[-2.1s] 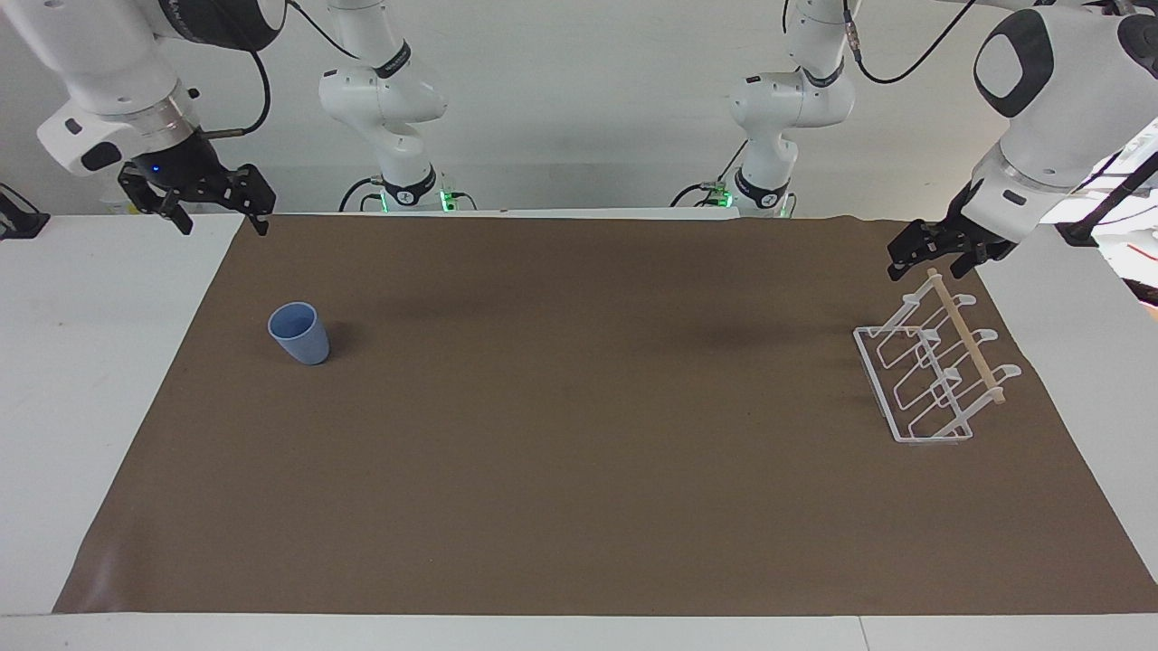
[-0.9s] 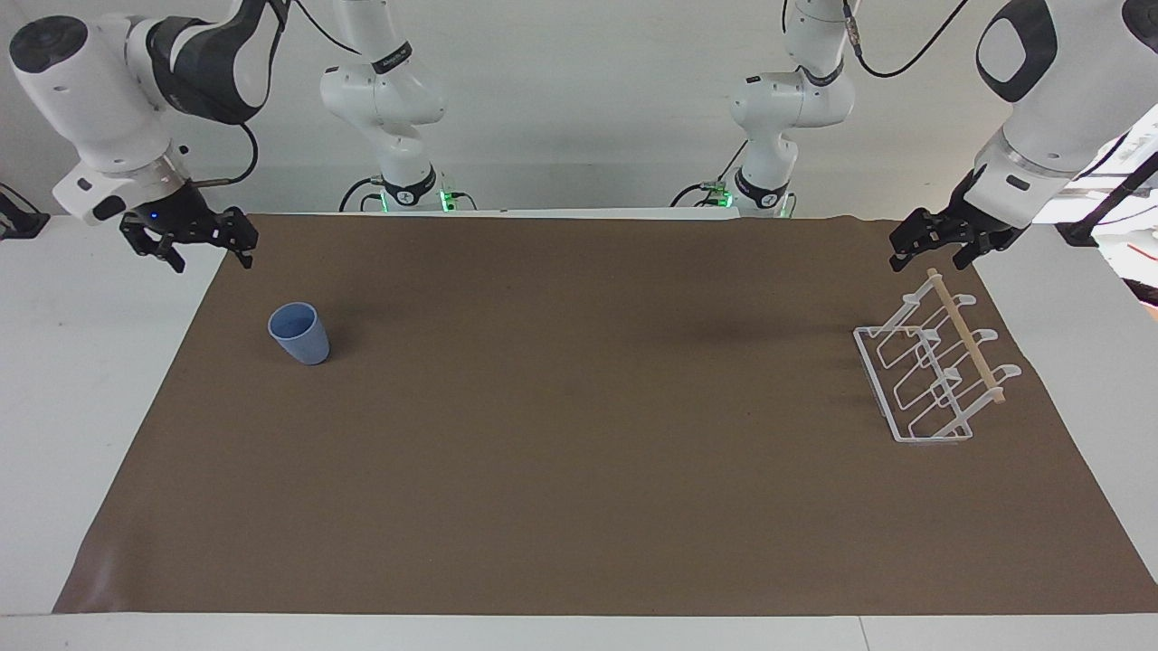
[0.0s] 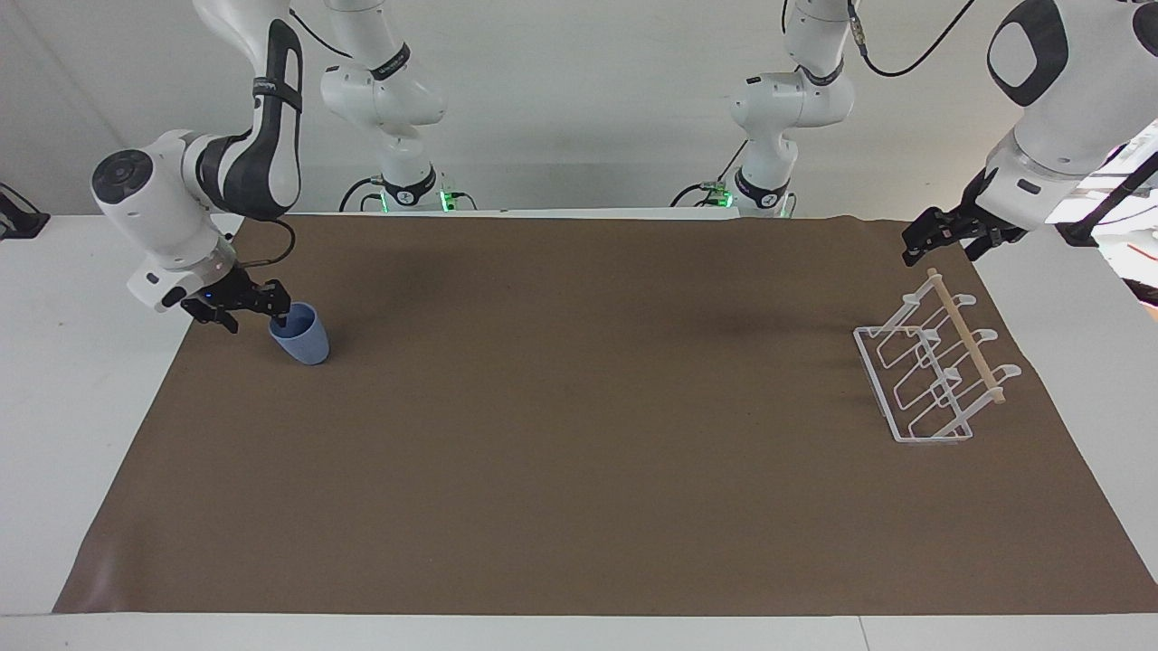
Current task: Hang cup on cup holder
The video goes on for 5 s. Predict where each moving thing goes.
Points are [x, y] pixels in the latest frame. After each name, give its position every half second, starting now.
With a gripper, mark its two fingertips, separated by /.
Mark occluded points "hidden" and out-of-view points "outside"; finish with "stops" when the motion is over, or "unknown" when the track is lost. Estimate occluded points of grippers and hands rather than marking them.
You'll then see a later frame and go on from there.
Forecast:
blue cup: [299, 333] [299, 333] [299, 332] [314, 326] [366, 320] [514, 320] [584, 310] [607, 300] [620, 293] [627, 288] [638, 292]
robot's left gripper: [911, 259]/[969, 254] [908, 259]/[966, 254] [908, 258]/[965, 253] [902, 267]/[948, 249] [811, 269]/[836, 236] [719, 263]/[722, 219] [667, 294]/[663, 246] [629, 327]/[627, 281] [620, 323]/[623, 278] [624, 317]/[628, 279] [627, 318]/[634, 282]
robot's right gripper: [236, 328]/[283, 323] [254, 331]/[294, 323] [279, 332]/[287, 330] [285, 331]/[288, 330] [343, 326]/[345, 325] [501, 324]/[502, 324] [567, 314]/[568, 313] [596, 300]/[598, 300] [604, 297]/[606, 297] [612, 291]/[614, 290] [609, 292]/[619, 289]

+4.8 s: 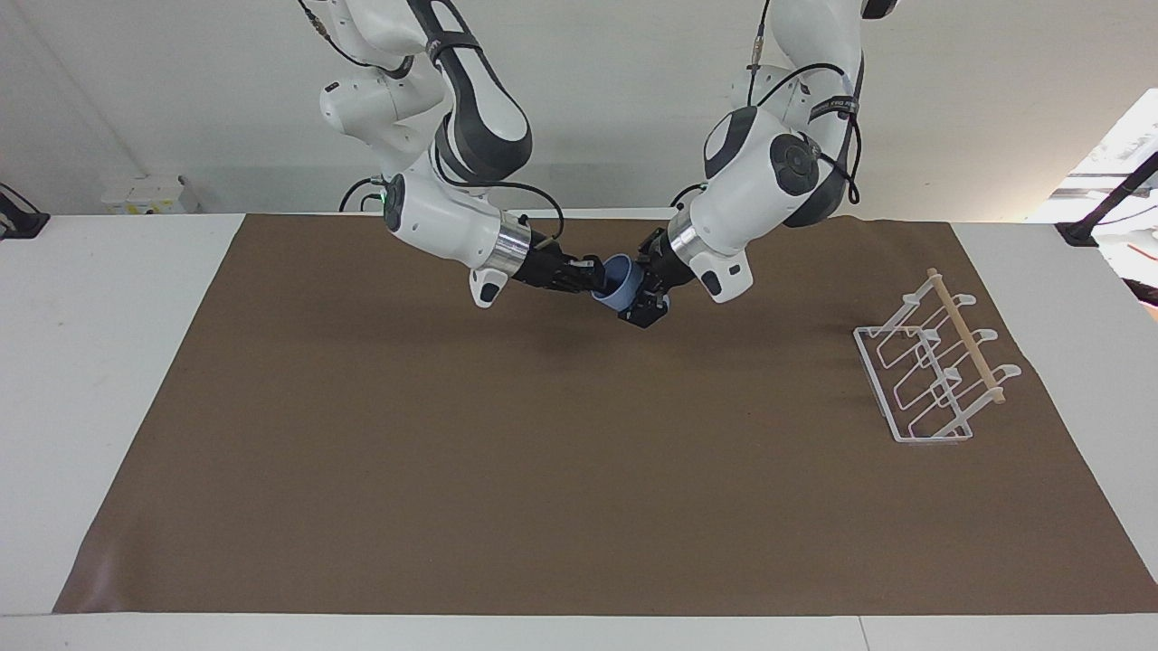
blue cup: [628, 288] [654, 300] [746, 324] [855, 315] [910, 320] [944, 320] [970, 322] [967, 333] [969, 342] [956, 362] [935, 387]
robot's left gripper: [624, 317]/[629, 280] [650, 326]/[655, 290] [749, 351]/[752, 314] [865, 335]/[859, 295] [944, 344]/[927, 305] [966, 346]/[947, 306] [992, 347]/[971, 307] [987, 358]/[968, 318] [991, 364]/[971, 324] [977, 383]/[959, 343] [999, 387]/[969, 338]
robot's right gripper: [613, 291]/[615, 290] [575, 302]/[604, 294] [398, 321]/[448, 316] [243, 249]/[305, 254] [197, 242]/[263, 248] [213, 226]/[279, 230] stops

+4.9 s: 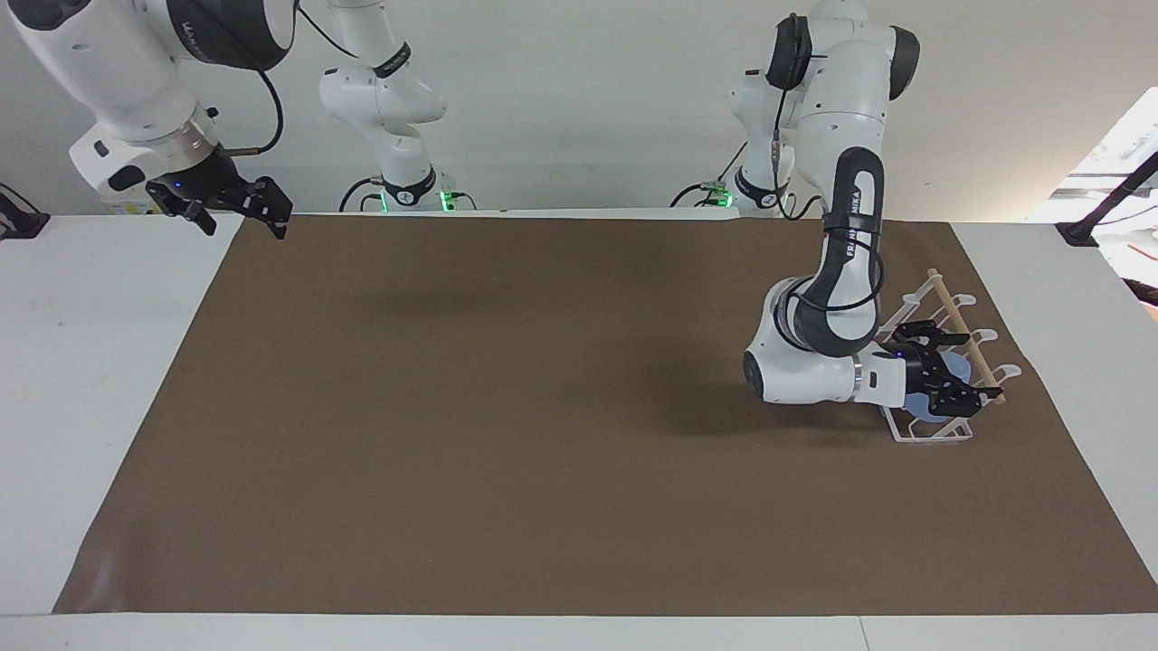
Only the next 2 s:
robot's left gripper: [998, 388]/[969, 340] [1013, 354]/[981, 303] [970, 341]/[969, 284] [958, 328]/[993, 282] [948, 281]/[998, 259]

